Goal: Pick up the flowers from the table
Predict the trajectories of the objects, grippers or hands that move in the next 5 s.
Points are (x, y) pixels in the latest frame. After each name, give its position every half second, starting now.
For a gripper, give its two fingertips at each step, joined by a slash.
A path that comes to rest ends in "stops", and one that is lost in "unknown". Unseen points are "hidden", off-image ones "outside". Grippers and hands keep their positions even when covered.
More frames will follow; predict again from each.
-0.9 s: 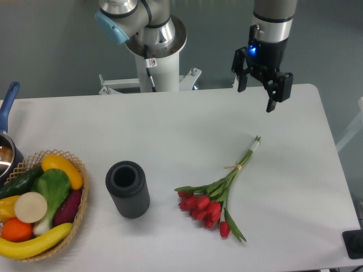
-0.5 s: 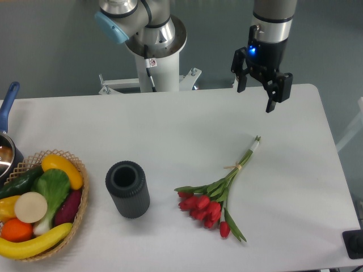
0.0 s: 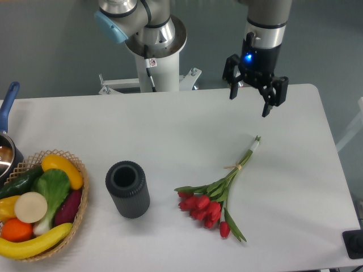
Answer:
gripper: (263, 114)/(234, 98) (248, 134)/(215, 121) (238, 161)/(206, 148) (243, 173)/(212, 161) (244, 188)/(215, 175) (241, 192)/(213, 178) (235, 198)/(208, 183) (236, 196)/(210, 181) (233, 194)/(208, 180) (228, 193)/(211, 184) (226, 192)/(217, 187)

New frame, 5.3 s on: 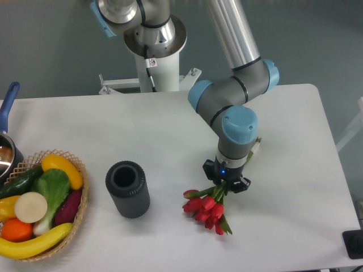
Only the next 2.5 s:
red tulip bouquet: (217, 194) (220, 197) (203, 192) (181, 171) (183, 153) (188, 151)
gripper: (227, 193)/(218, 188) (237, 193)/(227, 188) (227, 196)/(214, 191) (185, 176)/(171, 169) (194, 168)/(179, 160) (200, 166)/(185, 159)

